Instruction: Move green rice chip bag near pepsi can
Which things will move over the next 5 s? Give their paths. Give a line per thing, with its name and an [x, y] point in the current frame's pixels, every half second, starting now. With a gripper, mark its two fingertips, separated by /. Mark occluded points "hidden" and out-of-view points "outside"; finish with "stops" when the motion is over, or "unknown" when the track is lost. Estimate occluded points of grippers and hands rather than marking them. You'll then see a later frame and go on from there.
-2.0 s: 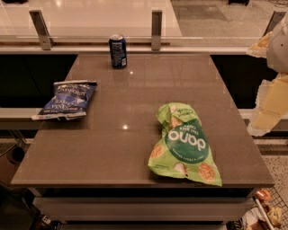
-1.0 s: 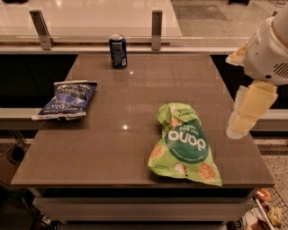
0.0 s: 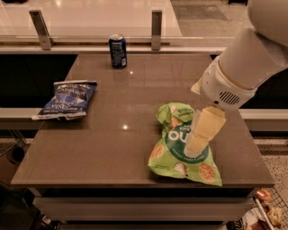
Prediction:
green rice chip bag: [184, 146] [184, 146] [184, 145] [184, 141] [183, 138] [182, 137] [182, 137] [185, 137] [187, 136] [190, 124] [190, 118]
robot gripper: [191, 154]/[192, 89] [173, 154]/[179, 94] [159, 152]/[170, 99] [158, 149]/[169, 103] [157, 146]/[167, 106] [156, 143]/[167, 107] [156, 142]/[167, 107] [158, 138]/[166, 107] [162, 128]/[165, 108] [166, 110]/[166, 100] [167, 102]/[167, 93]

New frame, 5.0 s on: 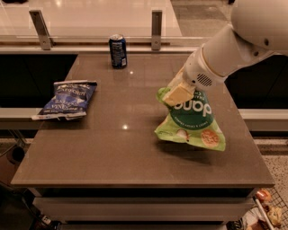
green rice chip bag: [190, 118] [196, 99] [201, 70] [173, 51] [153, 32] [151, 34] [153, 38] [154, 40] [153, 42] [153, 43] [149, 54]
robot gripper: [167, 102]/[167, 93] [172, 84]/[172, 75] [177, 55]/[177, 47] [172, 26]/[171, 19] [161, 6]/[159, 0] [158, 8]/[157, 2] [156, 14]/[155, 7] [155, 17]/[155, 11] [155, 19]/[154, 13] [154, 21]/[153, 14] [152, 26]/[152, 15]

